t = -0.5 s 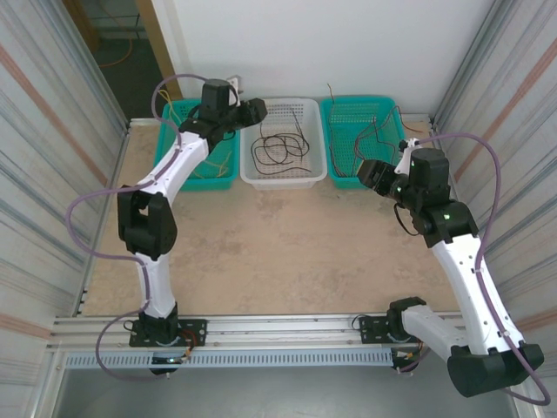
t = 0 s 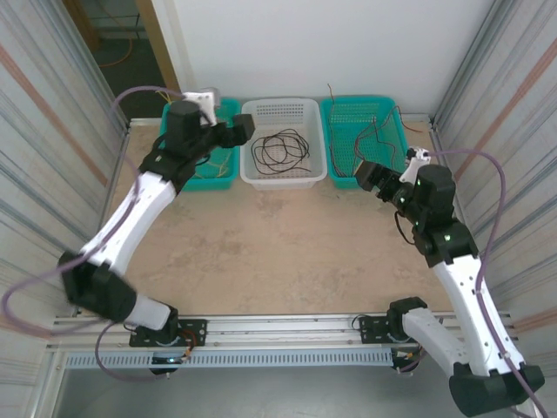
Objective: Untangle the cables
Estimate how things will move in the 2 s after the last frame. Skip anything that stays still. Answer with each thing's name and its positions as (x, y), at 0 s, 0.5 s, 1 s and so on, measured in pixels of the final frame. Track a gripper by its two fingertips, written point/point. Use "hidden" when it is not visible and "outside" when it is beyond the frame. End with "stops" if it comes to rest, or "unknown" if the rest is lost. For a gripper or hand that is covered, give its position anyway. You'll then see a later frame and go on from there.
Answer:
robot's left gripper: (220, 121)/(249, 120) (148, 216)/(179, 209) (151, 205)/(181, 199) (169, 196)/(198, 196) (169, 196)/(199, 196)
robot's right gripper: (363, 165)/(387, 173) (388, 187)/(416, 206) (385, 202)/(415, 211) (379, 191)/(408, 197) (378, 191)/(407, 196)

